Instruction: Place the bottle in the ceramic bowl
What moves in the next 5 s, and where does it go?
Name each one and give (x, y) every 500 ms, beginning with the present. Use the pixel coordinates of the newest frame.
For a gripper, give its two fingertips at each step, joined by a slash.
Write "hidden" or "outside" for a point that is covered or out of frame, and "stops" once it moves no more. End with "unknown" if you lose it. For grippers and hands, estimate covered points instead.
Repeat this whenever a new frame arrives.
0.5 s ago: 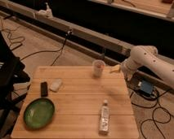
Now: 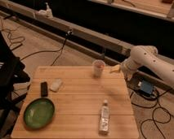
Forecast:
robot's right gripper: (112, 73)/(129, 79) (112, 73)/(129, 79) (112, 73)/(129, 79) (112, 73)/(129, 79) (112, 74)/(129, 79) (108, 83)/(125, 86) (106, 98)/(123, 99) (106, 103)/(123, 103) (104, 104)/(120, 104) (99, 108)/(116, 107) (99, 113)/(111, 111)

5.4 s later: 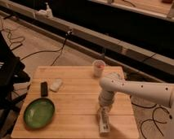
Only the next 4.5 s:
plastic bottle with white label: (104, 119) (97, 103) (90, 90) (89, 88) (78, 87) (60, 90) (47, 92) (45, 93) (43, 100) (37, 110)
robot's right gripper: (102, 112)/(106, 111) (99, 100)/(100, 100) (92, 83)/(93, 83) (92, 81)/(93, 81) (83, 80)/(83, 80) (64, 84)/(64, 84) (47, 85)/(48, 85) (47, 85)/(48, 85) (42, 93)/(49, 93) (33, 101)/(46, 101)

